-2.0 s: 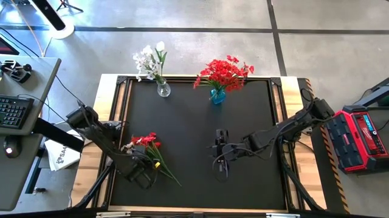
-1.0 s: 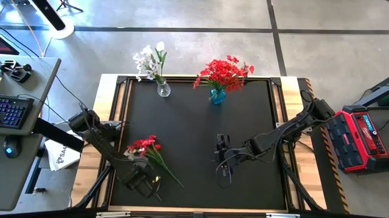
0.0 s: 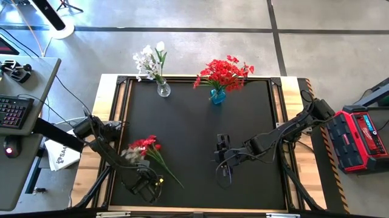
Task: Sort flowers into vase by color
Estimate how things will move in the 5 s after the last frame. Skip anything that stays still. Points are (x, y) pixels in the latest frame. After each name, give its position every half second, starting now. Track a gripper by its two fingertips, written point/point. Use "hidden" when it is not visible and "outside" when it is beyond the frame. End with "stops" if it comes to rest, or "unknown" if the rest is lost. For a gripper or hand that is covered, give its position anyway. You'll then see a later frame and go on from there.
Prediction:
white flower bunch: (140, 169) (143, 164) (159, 137) (183, 119) (187, 88) (169, 59) (167, 59) (167, 63) (164, 67) (160, 72) (159, 73)
red flower bunch: (156, 156) (174, 164) (177, 162) stops
left gripper: (146, 178)/(144, 180) (143, 173)/(141, 174) (151, 157)/(152, 159) (177, 128)/(177, 130) (183, 94)/(184, 96) (168, 68)/(170, 70) (165, 70)/(167, 72) (165, 73)/(168, 75) (161, 73)/(168, 77) (160, 88)/(168, 96) (166, 126)/(167, 138)

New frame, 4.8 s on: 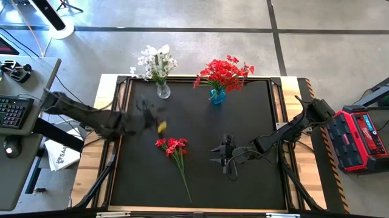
red flower bunch: (177, 161) (177, 161) (177, 161) (177, 161) (177, 161) (183, 154) (190, 142) (192, 135) (192, 133) (196, 132) (197, 131)
left gripper: (164, 109)/(167, 121) (170, 151)/(168, 163) (193, 145)/(187, 157) (188, 168)/(178, 173) (185, 172)/(181, 174) (194, 162)/(193, 164) (205, 146)/(204, 149) (199, 145)/(198, 150) (185, 152)/(184, 161) (183, 153)/(183, 163) (184, 150)/(185, 161)
right gripper: (210, 151)/(210, 160) (209, 151)/(209, 160) (210, 152)/(211, 161) (211, 155)/(211, 163) (211, 155)/(211, 163) (216, 154)/(217, 163) (222, 150)/(224, 158) (214, 143)/(216, 151) (199, 134)/(199, 144) (200, 131)/(200, 141) (207, 131)/(206, 140)

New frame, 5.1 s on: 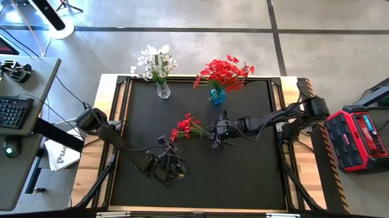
red flower bunch: (197, 131) (200, 130) (203, 128) (217, 134) (226, 140) (221, 147) (222, 155) (228, 153) (226, 144) (225, 138) (241, 108)
left gripper: (184, 150)/(185, 160) (184, 153)/(184, 163) (184, 156)/(184, 166) (196, 145)/(197, 156) (208, 137)/(209, 148) (215, 141)/(216, 151) (218, 147)/(218, 152) (218, 148)/(218, 151) (219, 143)/(220, 145) (218, 136)/(219, 148) (208, 147)/(207, 159)
right gripper: (208, 131)/(207, 140) (211, 130)/(210, 136) (213, 130)/(213, 132) (220, 135)/(220, 137) (225, 140)/(225, 142) (220, 144)/(221, 146) (220, 147)/(221, 150) (223, 139)/(225, 149) (224, 136)/(224, 149) (226, 140)/(226, 143) (239, 114)/(238, 116)

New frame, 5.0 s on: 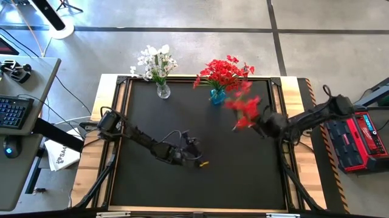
red flower bunch: (241, 108) (241, 91) (231, 87) (227, 90) (223, 94) (219, 97) (218, 94) (218, 91) (217, 88) (216, 85) (218, 85)
left gripper: (208, 147)/(207, 159) (199, 145)/(201, 157) (195, 140)/(202, 148) (195, 140)/(202, 148) (195, 141)/(202, 148) (195, 141)/(202, 148) (193, 142)/(199, 149) (191, 143)/(196, 150) (189, 144)/(194, 150) stops
right gripper: (239, 114)/(238, 116) (235, 97)/(234, 99) (226, 93)/(224, 95) (222, 93)/(222, 95) (220, 92)/(220, 95) (219, 92)/(218, 94) (219, 93)/(218, 95) (218, 94)/(217, 97) (218, 95)/(217, 97) (216, 92)/(215, 97) (228, 92)/(226, 102)

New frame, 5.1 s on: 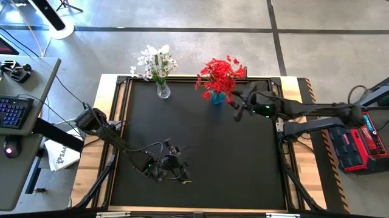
left gripper: (190, 147)/(193, 153) (192, 139)/(193, 142) (188, 126)/(188, 128) (172, 121)/(172, 122) (159, 118)/(159, 119) (155, 119)/(155, 120) (155, 120)/(155, 121) (156, 120)/(156, 121) (156, 118)/(156, 119) (154, 117)/(154, 119) (149, 116)/(149, 117)
right gripper: (232, 92)/(229, 103) (242, 122)/(242, 129) (249, 138)/(250, 142) (249, 140)/(250, 141) (247, 132)/(248, 134) (247, 129)/(247, 130) (246, 121)/(246, 122) (244, 125)/(244, 127) stops

